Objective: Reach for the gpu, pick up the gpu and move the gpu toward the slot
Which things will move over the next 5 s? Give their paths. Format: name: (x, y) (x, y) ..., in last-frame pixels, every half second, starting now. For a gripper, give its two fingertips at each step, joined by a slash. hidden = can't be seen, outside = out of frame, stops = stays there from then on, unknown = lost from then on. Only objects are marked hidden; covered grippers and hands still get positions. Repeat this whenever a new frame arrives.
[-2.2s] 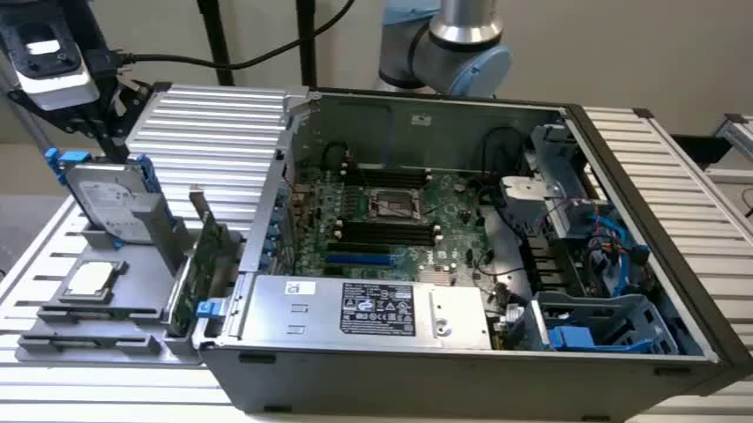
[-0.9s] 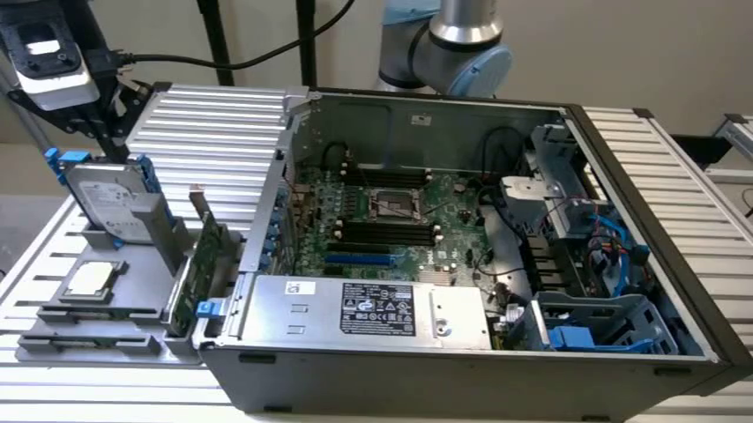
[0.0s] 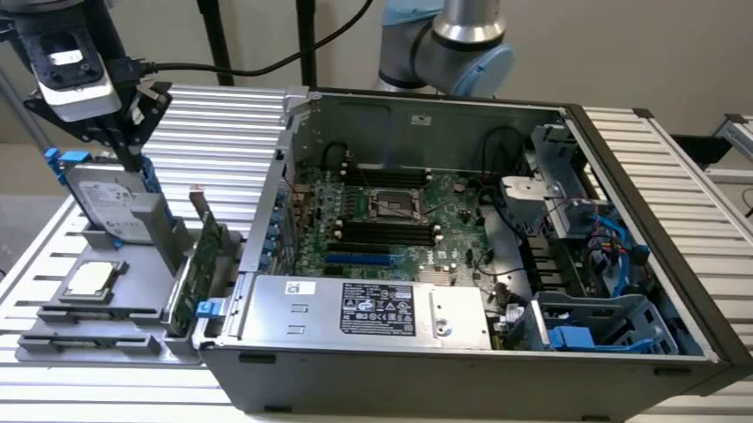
black two-finger gripper: (132, 172)/(139, 170) (133, 182)/(140, 181) (133, 194)/(140, 193) (136, 208)/(143, 206) (141, 221)/(149, 220) (148, 234)/(156, 233) (150, 237)/(158, 235) (151, 237)/(159, 236) (148, 237)/(163, 235) (139, 235)/(169, 231) (131, 236)/(177, 230)

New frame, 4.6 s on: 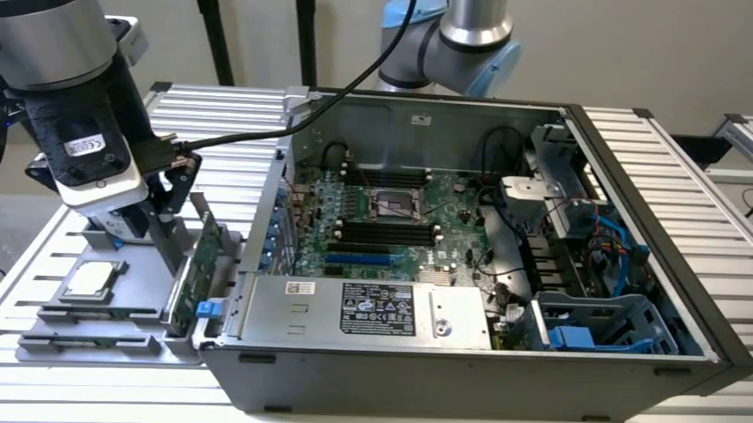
black two-finger gripper: (138, 235)/(171, 230) (129, 236)/(179, 230) (125, 237)/(184, 230) (129, 239)/(186, 232) (132, 241)/(188, 235) (136, 243)/(190, 237) (140, 246)/(193, 240) (144, 250)/(196, 245) (147, 254)/(198, 249) (150, 258)/(201, 254) (153, 263)/(203, 258)

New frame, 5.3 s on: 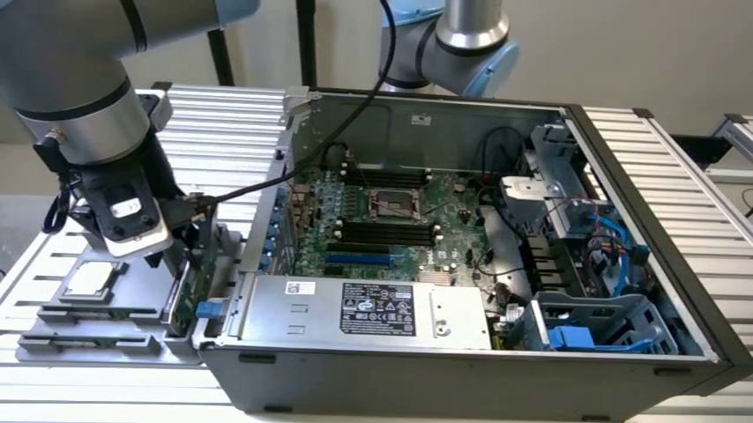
black two-finger gripper: (154, 266)/(204, 261) (156, 269)/(205, 264) (158, 272)/(206, 266) (160, 273)/(208, 267) (161, 274)/(209, 269) (163, 275)/(210, 270) (166, 275)/(209, 271) (170, 276)/(206, 272) (174, 276)/(203, 272) (178, 277)/(201, 273) (180, 277)/(199, 274)

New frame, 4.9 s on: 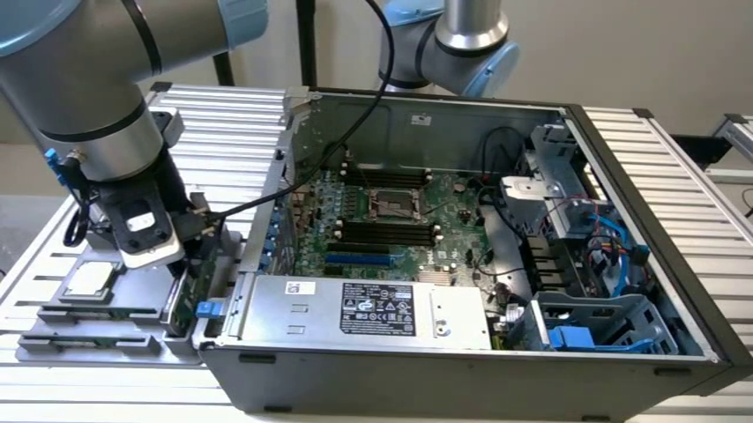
green graphics card: (194, 273) (194, 273) (193, 273) (192, 274) (192, 274) (192, 274) (191, 272) (189, 269) (184, 262) (179, 254) (174, 246)
black two-finger gripper: (180, 277)/(199, 274) (180, 277)/(199, 274) (180, 277)/(198, 274) (179, 277)/(198, 274) (179, 277)/(198, 274) (179, 277)/(198, 274) (178, 276)/(196, 272) (176, 272)/(195, 269) (171, 264)/(190, 261) (165, 255)/(185, 251) (160, 243)/(180, 240)

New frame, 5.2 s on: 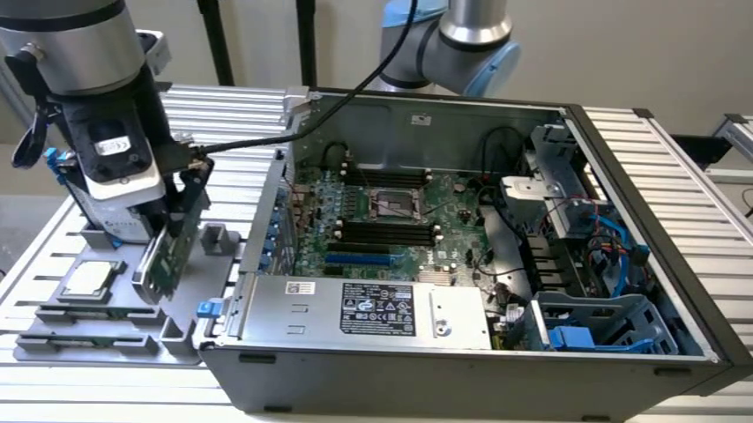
green graphics card: (172, 242) (171, 230) (173, 219) (180, 205) (193, 190) (211, 178) (231, 171) (250, 165) (268, 161) (286, 156) (305, 152)
black two-finger gripper: (158, 239)/(178, 235) (156, 224)/(177, 221) (159, 208)/(180, 206) (165, 191)/(187, 189) (179, 173)/(201, 171) (197, 159)/(220, 157) (219, 150)/(243, 148) (239, 144)/(263, 143) (259, 140)/(282, 139) (279, 135)/(302, 135) (299, 130)/(321, 130)

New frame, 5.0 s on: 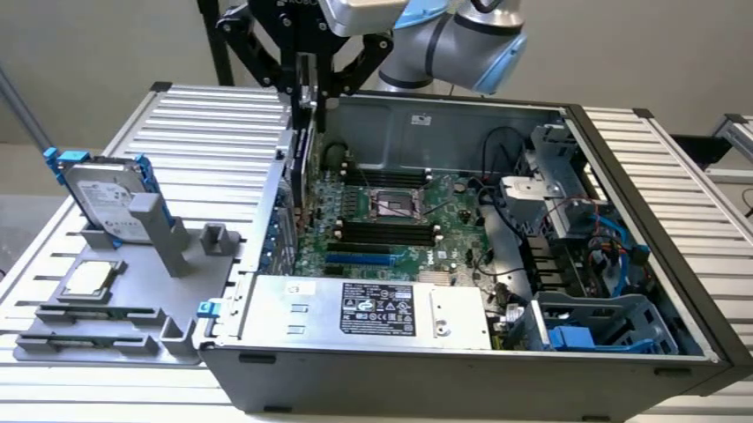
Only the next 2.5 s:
green graphics card: (305, 152) (327, 147) (351, 143) (372, 141) (394, 139) (414, 139)
black two-finger gripper: (299, 130)/(321, 130) (322, 128)/(343, 129) (344, 126)/(365, 127) (365, 124)/(387, 125) (386, 123)/(407, 125) (405, 123)/(426, 125)

